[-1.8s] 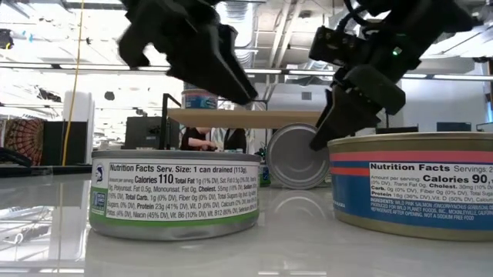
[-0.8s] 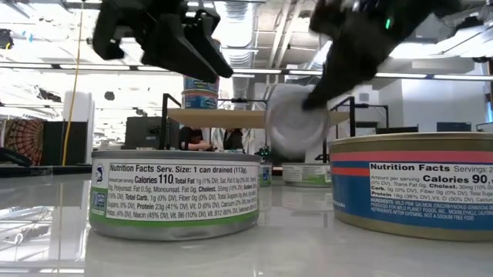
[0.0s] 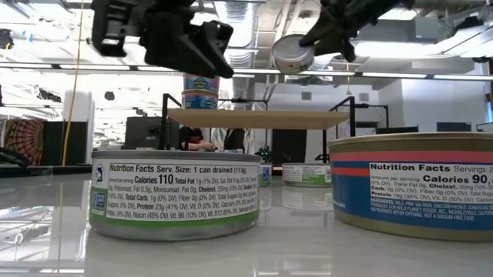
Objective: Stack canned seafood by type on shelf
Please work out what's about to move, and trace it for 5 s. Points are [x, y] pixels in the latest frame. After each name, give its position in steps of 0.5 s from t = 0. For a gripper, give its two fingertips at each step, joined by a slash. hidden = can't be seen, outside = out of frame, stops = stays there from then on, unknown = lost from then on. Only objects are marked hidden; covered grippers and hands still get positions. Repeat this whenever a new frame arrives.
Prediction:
green-label tuna can: [293, 55] [283, 78] [283, 96] [285, 107] [285, 107] [285, 107] [285, 107] [285, 107] hidden hidden hidden
robot's left gripper: [227, 76]/[215, 76] [197, 85]/[185, 87] [167, 82]/[156, 84] [164, 85]/[153, 88] [174, 94]/[166, 96] [182, 83]/[178, 82] [182, 84]/[179, 81] [196, 96]/[192, 93] [179, 117]/[168, 114] [157, 78]/[145, 75] [117, 53]/[95, 47]
robot's right gripper: [299, 46]/[303, 56] [286, 69]/[292, 80] [283, 88]/[290, 99] [285, 88]/[298, 105] [292, 53]/[303, 65] [296, 39]/[303, 51] [316, 25]/[321, 40] [266, 72]/[282, 82] [223, 67]/[247, 92] [230, 151]/[258, 151] [242, 160]/[268, 156]

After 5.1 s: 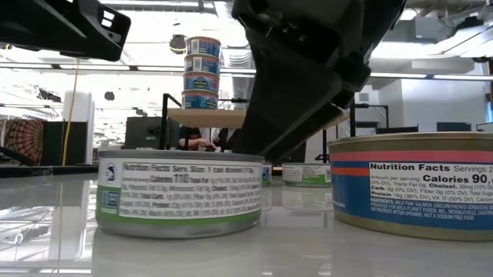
green-label tuna can: [180, 194] [193, 193] [199, 192] stops
blue and pink salmon can: [431, 185] [431, 185] [431, 185] [431, 185] [431, 185] [431, 185] [431, 185] [432, 186] [435, 182] [402, 165] [360, 153]
robot's left gripper: [115, 52]/[92, 47] [108, 52]/[82, 45] [111, 58]/[86, 54] [114, 54]/[90, 50] [118, 55]/[95, 52] [116, 53]/[93, 49] [115, 55]/[91, 52] [117, 59]/[94, 57] [118, 57]/[95, 56] [116, 60]/[93, 59] [128, 66]/[109, 67]
robot's right gripper: [245, 167]/[270, 162] [251, 183]/[278, 175] [228, 138]/[257, 141] [233, 166]/[262, 166] [255, 160]/[278, 155] [368, 74]/[368, 98] [394, 124]/[390, 142] [411, 146]/[406, 157] [408, 177]/[408, 177] [384, 188]/[384, 188] [361, 160]/[363, 160]

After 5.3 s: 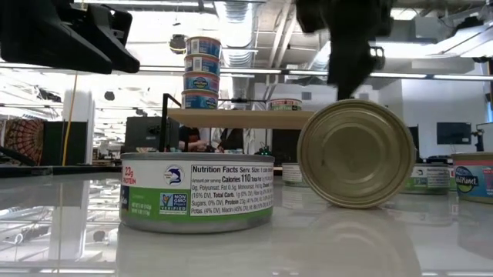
blue and pink salmon can: [357, 154] [351, 154] [351, 154] [349, 154] [338, 150] [263, 28] [225, 19] [206, 12] [206, 17] [210, 18] [209, 23]
robot's left gripper: [136, 67]/[117, 68] [150, 71]/[137, 71] [149, 63]/[136, 61] [77, 15]/outside outside [105, 16]/[84, 7] [119, 14]/outside [130, 27]/[121, 15] [133, 32]/[126, 21] [148, 5]/[150, 3] [168, 9]/[172, 18]
robot's right gripper: [335, 88]/[342, 104] [347, 85]/[343, 91] [349, 104]/[350, 107] [347, 164]/[349, 148] [335, 154]/[336, 144] [265, 37]/[266, 24] [216, 13]/outside [209, 18]/[209, 2] [209, 28]/[209, 13] [212, 29]/[213, 15] [212, 37]/[212, 23]

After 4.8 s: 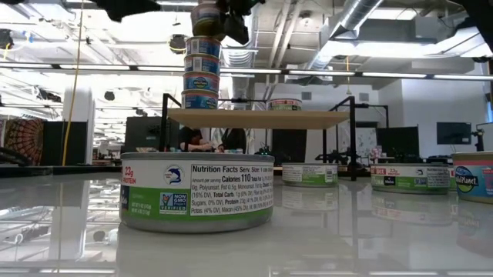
robot's left gripper: [157, 2]/[162, 8] [181, 6]/[185, 18] [193, 8]/[196, 21] [195, 4]/[196, 26] [197, 15]/[197, 31] [193, 18]/[193, 33] [193, 20]/[192, 35] [194, 19]/[194, 34] [194, 19]/[194, 35] [195, 14]/[194, 35] [195, 12]/[194, 32]
robot's right gripper: [211, 33]/[210, 19] [212, 37]/[212, 24] [210, 35]/[210, 22] [209, 34]/[209, 21] [208, 33]/[208, 19] [208, 36]/[209, 20] [212, 32]/[213, 7] [218, 24]/[220, 5] [212, 21]/[219, 7] [211, 19]/[219, 7] [204, 11]/[212, 2]

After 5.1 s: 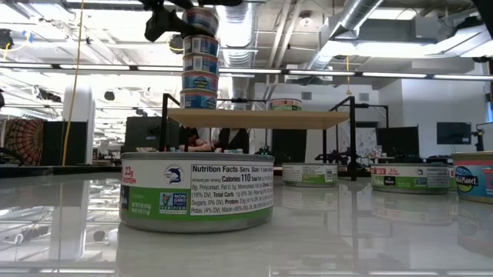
robot's left gripper: [195, 11]/[194, 31] [196, 10]/[195, 30] [196, 10]/[195, 30] [196, 9]/[195, 29] [197, 8]/[196, 29] outside/[194, 19] outside/[203, 10] [210, 44]/[202, 52] [223, 76]/[218, 83] [240, 68]/[245, 63] [240, 75]/[236, 66]
robot's right gripper: [201, 5]/outside [193, 9]/[202, 1] [195, 17]/[205, 9] [198, 20]/[208, 13] [197, 16]/[207, 9] outside [231, 5]/[239, 5] [248, 22]/[255, 25] [275, 26]/[284, 32] outside/[307, 6] [331, 64]/[335, 72]

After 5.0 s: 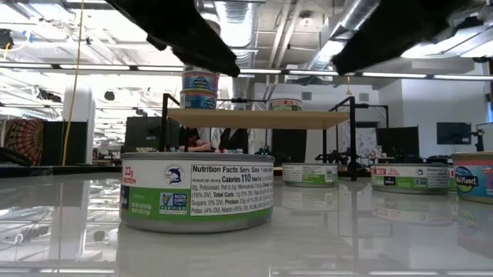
robot's left gripper: [240, 75]/[236, 66] [245, 132]/[248, 139] [238, 149]/[243, 150] [217, 165]/[215, 165] [202, 133]/[201, 130] [195, 161]/[200, 162] [192, 168]/[192, 168] [187, 178]/[187, 178] [182, 189]/[182, 189] [178, 184]/[178, 184] [171, 176]/[171, 176]
robot's right gripper: [331, 64]/[335, 72] [342, 98]/[340, 94] [314, 94]/[316, 92] [300, 75]/[303, 78] [314, 53]/[308, 67] [312, 43]/[306, 61] [308, 80]/[295, 89] [278, 102]/[271, 105] [277, 102]/[271, 106] [283, 107]/[275, 111] [280, 106]/[273, 108]

